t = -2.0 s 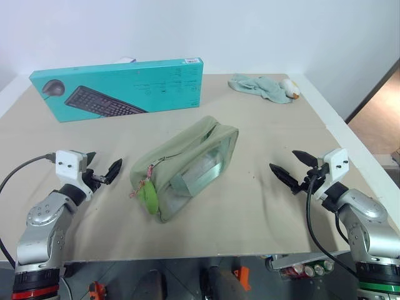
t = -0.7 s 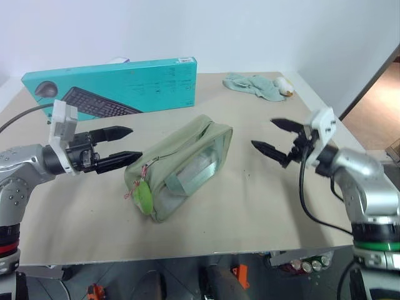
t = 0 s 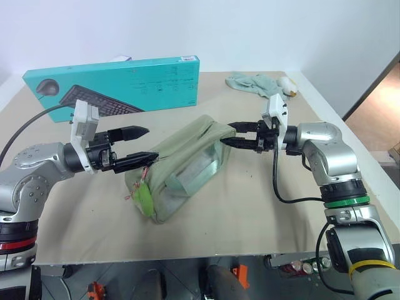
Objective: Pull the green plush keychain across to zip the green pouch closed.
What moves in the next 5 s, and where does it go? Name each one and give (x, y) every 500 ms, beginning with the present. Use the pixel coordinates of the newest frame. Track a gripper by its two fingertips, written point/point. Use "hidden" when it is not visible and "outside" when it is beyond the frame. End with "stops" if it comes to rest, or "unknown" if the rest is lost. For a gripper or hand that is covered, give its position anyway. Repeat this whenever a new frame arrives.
green zippered pouch: (180, 167) (177, 167) (217, 151) stops
green plush keychain: (143, 196) (134, 194) (159, 147) (164, 148) (165, 146) (164, 142) (167, 121) (193, 117) (205, 127) (204, 138) (206, 147)
left gripper: (159, 154)/(149, 131) (159, 148)/(149, 124) (159, 145)/(148, 121) (159, 147)/(146, 126) (162, 155)/(149, 137) (162, 148)/(153, 137) (167, 125)/(161, 120) (192, 121)/(188, 117) (209, 130)/(205, 117) (196, 141)/(190, 122) (177, 151)/(168, 135)
right gripper: (220, 141)/(227, 124) (219, 137)/(225, 131) (263, 140)/(273, 134) (265, 146)/(274, 141) stops

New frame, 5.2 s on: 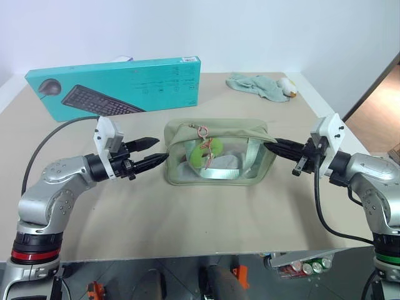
green zippered pouch: (219, 152) (221, 152) (225, 153) (226, 154) (226, 154) (226, 154) (226, 154) (228, 153) (231, 152) (233, 152) (234, 151)
green plush keychain: (206, 151) (207, 152) (211, 154) (212, 155) (212, 155) (208, 155) (205, 154) (213, 138) (226, 121) (240, 117) (260, 119)
left gripper: (169, 154)/(160, 140) (179, 147)/(175, 140) (183, 145)/(180, 142) (186, 146)/(182, 143) (185, 145)/(182, 142) (185, 145)/(182, 142) (186, 146)/(182, 142) (187, 146)/(184, 143) (189, 147)/(186, 144) stops
right gripper: (263, 144)/(273, 139) (264, 149)/(276, 140) (249, 156)/(266, 137) (223, 160)/(239, 137) (216, 165)/(229, 146) (211, 158)/(221, 145) (214, 150)/(220, 145) (225, 133)/(231, 127) (238, 114)/(245, 108) (249, 108)/(257, 101) (269, 109)/(277, 102)

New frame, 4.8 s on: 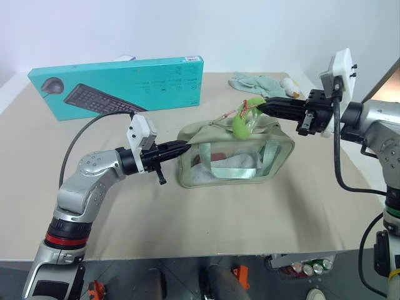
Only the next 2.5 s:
green zippered pouch: (234, 151) (235, 152) (236, 152) (242, 155) stops
green plush keychain: (248, 117) (280, 122) (312, 126) (325, 146) (299, 169) (288, 176)
right gripper: (256, 107)/(264, 100) (288, 112)/(296, 106) (320, 117)/(328, 112) (334, 139)/(340, 135) (304, 165)/(309, 162) (290, 171)/(294, 166)

